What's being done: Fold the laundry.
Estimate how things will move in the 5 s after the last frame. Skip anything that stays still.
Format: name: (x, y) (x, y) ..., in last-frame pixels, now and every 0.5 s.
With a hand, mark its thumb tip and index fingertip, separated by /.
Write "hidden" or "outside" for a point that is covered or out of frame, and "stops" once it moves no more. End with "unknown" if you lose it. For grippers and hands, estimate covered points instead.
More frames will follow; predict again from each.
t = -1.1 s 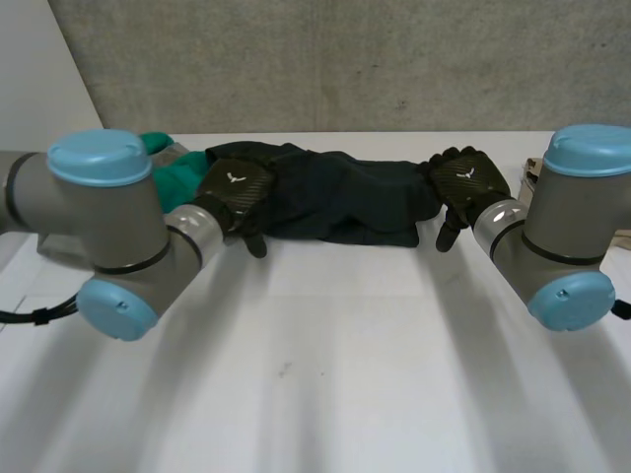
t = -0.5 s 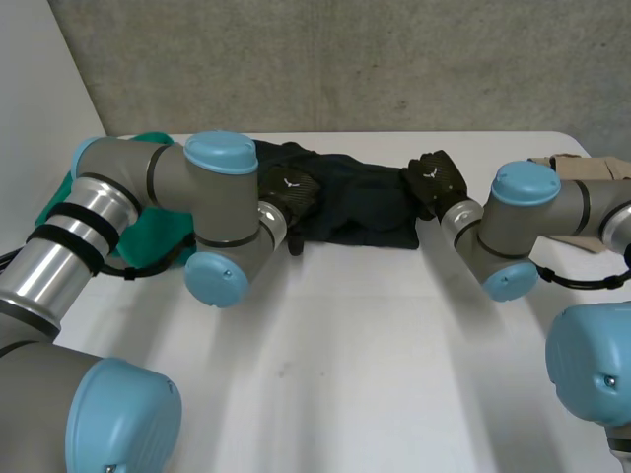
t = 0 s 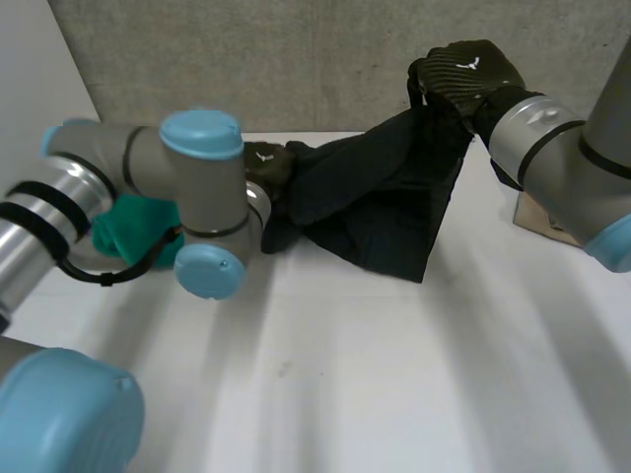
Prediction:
dark shorts: (363, 192) (301, 123) (360, 99) (346, 72) (338, 162) (330, 251) (330, 240) (330, 228) (330, 196) (326, 82) (343, 203)
left gloved robot hand: (278, 204)/(293, 177) outside outside outside outside (194, 345)/(227, 284) (179, 289)/(208, 241) (165, 232)/(189, 197) (153, 187)/(175, 163) outside (215, 305)/(239, 274)
right gloved robot hand: (444, 118)/(416, 105) outside outside outside outside (466, 379)/(434, 334) (491, 315)/(462, 282) (516, 251)/(490, 230) (535, 200)/(513, 188) outside (482, 293)/(462, 271)

